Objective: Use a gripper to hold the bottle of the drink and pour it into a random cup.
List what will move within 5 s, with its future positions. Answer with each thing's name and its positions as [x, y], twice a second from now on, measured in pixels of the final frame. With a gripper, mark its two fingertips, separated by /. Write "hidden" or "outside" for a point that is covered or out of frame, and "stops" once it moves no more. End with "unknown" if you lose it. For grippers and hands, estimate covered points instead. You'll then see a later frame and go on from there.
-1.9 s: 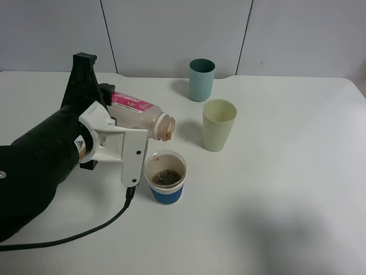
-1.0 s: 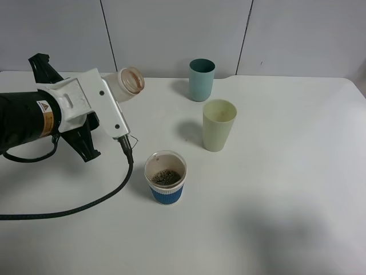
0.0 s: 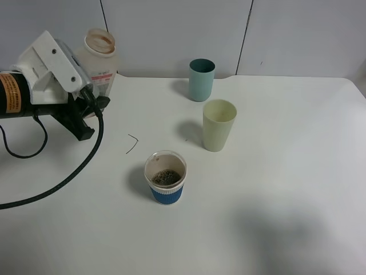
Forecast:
clear plastic bottle with pink label: [93, 76] [95, 65] [80, 68] [86, 92] [93, 109] [96, 108] [102, 108] [107, 111] [109, 112] [107, 111] [105, 110]
robot gripper: [75, 86]/[109, 101] [82, 84]/[118, 87] [68, 88]/[103, 88] [75, 107]/[107, 109] [82, 120]/[112, 125] [85, 117]/[116, 122] [90, 117]/[120, 122] [95, 120]/[124, 125] [97, 120]/[126, 124] [97, 119]/[127, 125] [97, 119]/[129, 126]

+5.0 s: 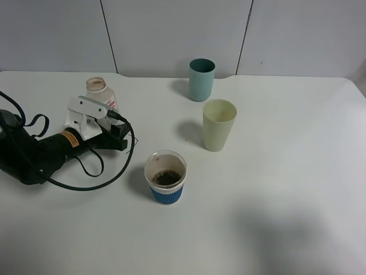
robot gripper: [97, 119]/[129, 127] [92, 116]/[130, 122] [84, 111]/[126, 115] [76, 106]/[118, 109] outside outside outside outside outside outside outside

